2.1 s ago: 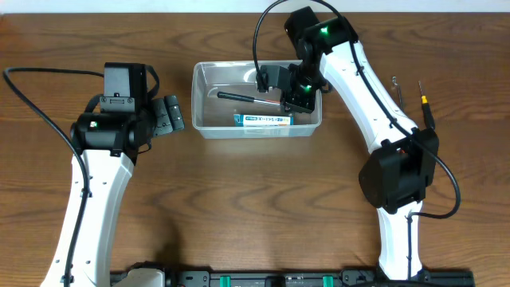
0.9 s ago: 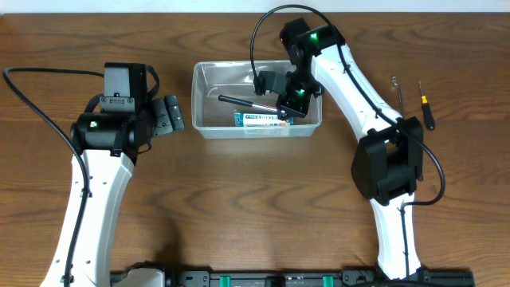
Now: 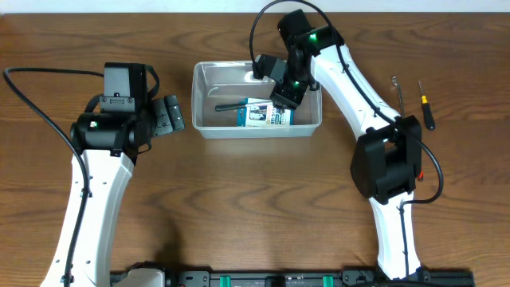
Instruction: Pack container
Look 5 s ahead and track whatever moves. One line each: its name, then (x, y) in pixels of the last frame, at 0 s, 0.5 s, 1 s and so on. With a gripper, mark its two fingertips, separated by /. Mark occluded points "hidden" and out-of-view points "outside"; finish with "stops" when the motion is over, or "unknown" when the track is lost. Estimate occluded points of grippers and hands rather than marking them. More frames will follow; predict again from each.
clear plastic container: (257, 99) (257, 99) (326, 96) (339, 96) (339, 96) (339, 96) (339, 96) (332, 95) (320, 93) (308, 92) (304, 91)
small black-handled hammer: (250, 105) (253, 99) (306, 92) (322, 92) (322, 92) (322, 92) (322, 92) (315, 92) (304, 90) (293, 88) (288, 88)
blue and white box: (265, 113) (265, 113) (318, 110) (330, 112) (330, 112) (330, 112) (330, 112) (324, 111) (313, 109) (302, 107) (298, 107)
robot's right gripper: (275, 108)/(284, 88) (287, 106)/(304, 85) (363, 101)/(388, 97) (308, 102)/(329, 90) (314, 72)/(314, 72) (423, 54)/(423, 54) (439, 89)/(439, 89) (421, 108)/(421, 108) (398, 95)/(398, 95) (372, 92)/(376, 92) (378, 95)/(403, 93)

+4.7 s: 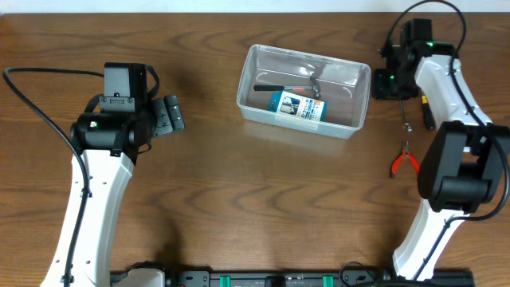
small metal wrench: (402, 104) (402, 104) (402, 104) (402, 104) (402, 104) (402, 104) (402, 104) (407, 90) (404, 40) (356, 51) (307, 81)
robot's right gripper: (375, 94)/(387, 94) (384, 97)/(410, 92) (389, 96)/(413, 89) (397, 105)/(419, 100) (394, 108)/(415, 104) (394, 108)/(412, 105) (401, 108)/(403, 108) (405, 103)/(405, 103) (411, 31)/(412, 31) (323, 41)/(323, 41) (299, 92)/(299, 92)

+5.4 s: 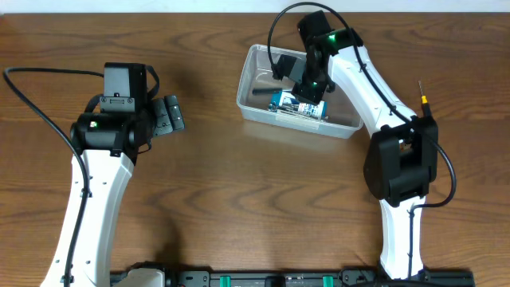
black and yellow screwdriver: (426, 108) hidden hidden (426, 108) (426, 98) (426, 89) (426, 80) (351, 31) (295, 62) (289, 80) (290, 76)
robot's right gripper: (299, 101)/(305, 88) (316, 75)/(344, 54) (427, 67)/(468, 63) (432, 106)/(465, 108) (419, 110)/(447, 110) (421, 119)/(427, 118) (424, 85)/(430, 85) (347, 27)/(353, 22) (297, 79)/(300, 74) (294, 99)/(300, 89) (326, 96)/(347, 83)

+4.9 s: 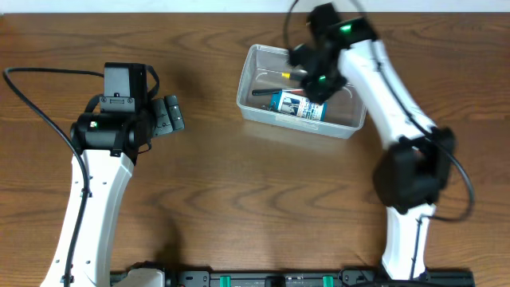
robot's right gripper: (315, 98)/(329, 88) (394, 90)/(440, 88) (382, 131)/(425, 137) (397, 156)/(424, 167) (397, 157)/(418, 166) (394, 159)/(413, 168) (395, 165)/(402, 169) (399, 152)/(405, 155) (423, 104)/(436, 110) (406, 138)/(419, 144) (397, 158)/(408, 164)

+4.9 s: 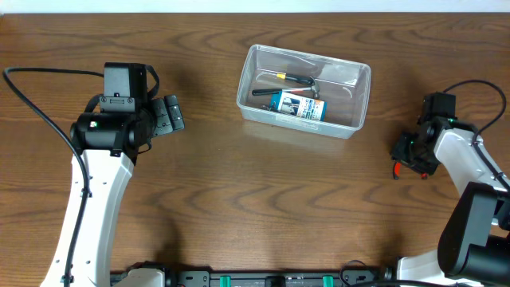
red-handled pliers: (409, 162) (409, 162) (410, 162) (413, 152) (434, 33) (320, 45) (307, 88) (305, 92) (303, 88) stops
robot's right gripper: (398, 158)/(409, 163) (397, 156)/(408, 162) (399, 162)/(402, 164) (405, 152)/(405, 152) (418, 32)/(419, 33) (315, 52)/(316, 51) (305, 85)/(306, 85) (297, 95)/(308, 86) (297, 95)/(318, 83) (337, 91)/(337, 91) (339, 125)/(339, 125)

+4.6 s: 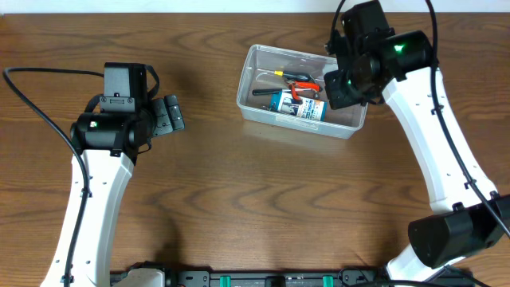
robot's right gripper: (338, 97)/(338, 97) (339, 128)/(339, 128) (337, 139)/(337, 139) (348, 135)/(348, 135) (351, 124)/(351, 124) (353, 119)/(354, 119) (331, 103)/(366, 103) (350, 72)/(394, 72) (353, 72)/(397, 72) (353, 66)/(402, 65) (468, 130)/outside

